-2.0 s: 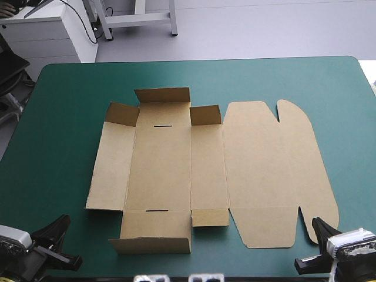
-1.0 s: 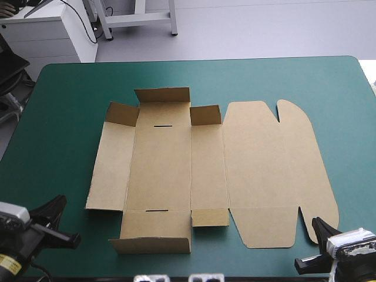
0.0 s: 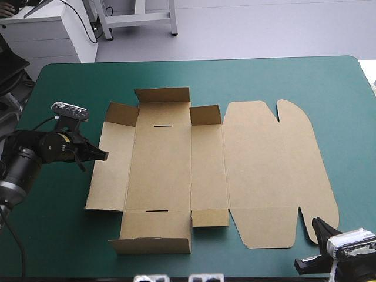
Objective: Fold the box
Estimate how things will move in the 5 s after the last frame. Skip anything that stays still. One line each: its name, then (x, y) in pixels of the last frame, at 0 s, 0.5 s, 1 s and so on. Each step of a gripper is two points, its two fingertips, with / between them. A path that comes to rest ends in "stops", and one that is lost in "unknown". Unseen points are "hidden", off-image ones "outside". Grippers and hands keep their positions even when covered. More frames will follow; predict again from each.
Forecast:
brown cardboard box: (213, 172) (213, 172) (213, 172) (213, 172) (213, 177) (210, 172) (202, 182) (189, 194) stops
left gripper: (87, 145)/(107, 155) (84, 161)/(91, 160) (102, 168)/(110, 166) (116, 172)/(120, 169) (121, 167)/(124, 164) (123, 141)/(127, 140) (147, 131)/(149, 137) (163, 86)/(166, 138) (165, 97)/(166, 142) stops
right gripper: (296, 264)/(316, 219) (296, 264)/(316, 219) (296, 264)/(316, 219) (296, 264)/(316, 219) (296, 264)/(316, 219) (296, 264)/(316, 219) (296, 264)/(316, 219) (296, 263)/(316, 218) (297, 247)/(316, 204) (295, 195)/(313, 164) (294, 143)/(309, 124)

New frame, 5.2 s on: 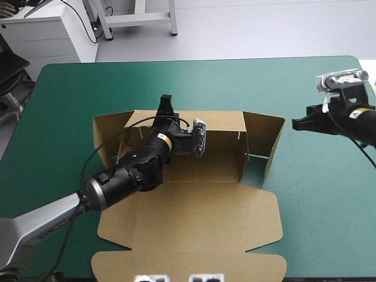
brown cardboard box: (189, 196) (189, 196) (189, 197) (186, 198) (184, 198) (188, 196) (192, 195) (192, 194) (193, 194) (201, 192) (203, 189)
left gripper: (167, 96)/(167, 141) (167, 96)/(167, 141) (167, 96)/(167, 141) (169, 98)/(166, 143) (170, 98)/(167, 142) (170, 94)/(170, 139) (170, 91)/(172, 136) (169, 91)/(170, 136) (168, 92)/(169, 136) (166, 100)/(171, 162) (162, 109)/(173, 184)
right gripper: (293, 124)/(308, 109) (269, 114)/(287, 104) (255, 141)/(268, 128) (248, 173)/(251, 155) (238, 185)/(236, 160) (235, 176)/(235, 153) (233, 166)/(235, 146) (229, 163)/(234, 144) (229, 158)/(238, 141) (224, 151)/(235, 134) (220, 144)/(233, 128)

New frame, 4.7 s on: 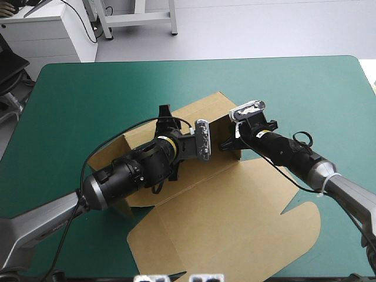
brown cardboard box: (206, 192) (201, 187) (230, 181) (227, 178) (227, 180) (229, 182) (229, 183) (229, 184) (229, 184) (229, 184) (246, 169)
left gripper: (164, 106)/(173, 178) (156, 109)/(171, 186) (75, 67)/(133, 125) (75, 105)/(102, 141) (66, 151)/(86, 180) (60, 184)/(85, 216) (53, 184)/(80, 216) stops
right gripper: (220, 147)/(233, 130) (220, 140)/(234, 126) (240, 122)/(256, 114) (234, 108)/(252, 107) (232, 109)/(251, 109) (234, 113)/(252, 113) (243, 98)/(262, 100) (246, 92)/(266, 95) (236, 105)/(253, 110) (233, 111)/(253, 116) (248, 91)/(270, 91)

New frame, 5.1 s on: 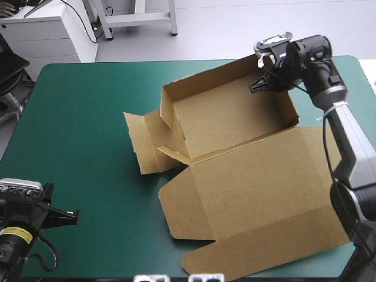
brown cardboard box: (248, 166) (253, 141) (247, 141) (244, 141) (245, 143) (250, 146) (250, 150) (255, 152) (258, 153) (254, 153) (247, 152)
left gripper: (51, 184)/(79, 215) (64, 166)/(91, 195) (97, 129)/(119, 150) (114, 99)/(131, 113) (134, 103)/(140, 119) (167, 107)/(170, 121) (177, 111)/(179, 118) (162, 99)/(163, 103) (159, 100)/(159, 105) (161, 102)/(161, 107) (159, 98)/(159, 102)
right gripper: (250, 88)/(272, 87) (276, 67)/(299, 69) (280, 65)/(302, 68) (280, 66)/(302, 68) (278, 67)/(300, 69) (273, 69)/(296, 71) (268, 72)/(291, 74) (266, 74)/(289, 75) (265, 75)/(287, 76) (259, 75)/(282, 76) (251, 75)/(275, 76)

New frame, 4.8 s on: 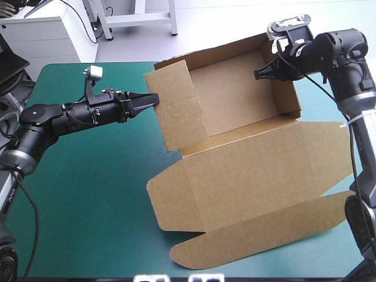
brown cardboard box: (250, 152) (245, 153) (239, 155) (234, 156) (228, 157) (199, 177) (192, 182) (193, 184) (196, 183) stops
left gripper: (159, 96)/(159, 101) (159, 99)/(158, 104) (160, 102)/(157, 107) (158, 101)/(153, 107) (155, 100)/(150, 106) (146, 114)/(135, 117) (151, 116)/(138, 120) (155, 117)/(140, 123) (158, 120)/(146, 130) (155, 115)/(144, 127) (124, 122)/(124, 140)
right gripper: (255, 75)/(278, 76) (247, 76)/(271, 76) (239, 77)/(263, 75) (232, 78)/(257, 76) (226, 80)/(251, 77) (204, 99)/(227, 99) (202, 110)/(224, 112) (206, 115)/(225, 118) (210, 108)/(228, 112) (212, 102)/(229, 106) (213, 97)/(232, 101)

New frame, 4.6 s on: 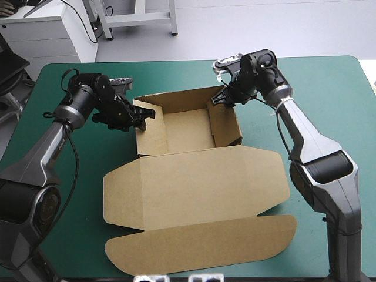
brown cardboard box: (197, 184) (197, 184) (197, 184) (197, 184) (197, 184) (197, 183) (235, 175) (280, 164) (309, 156) stops
left gripper: (154, 114)/(143, 127) (120, 124)/(121, 141) (86, 133)/(99, 156) (52, 143)/(76, 170) (51, 182)/(75, 216) (49, 207)/(73, 245) (49, 209)/(73, 246) (50, 211)/(73, 248) (50, 213)/(73, 249) (50, 211)/(73, 248) (49, 210)/(73, 247)
right gripper: (212, 101)/(229, 106) (213, 96)/(232, 100) (214, 91)/(235, 94) (214, 86)/(238, 89) (211, 99)/(230, 104) (209, 112)/(228, 117) (237, 104)/(259, 109) (302, 100)/(319, 112) (349, 94)/(362, 108) (356, 67)/(370, 76) (343, 66)/(361, 60)

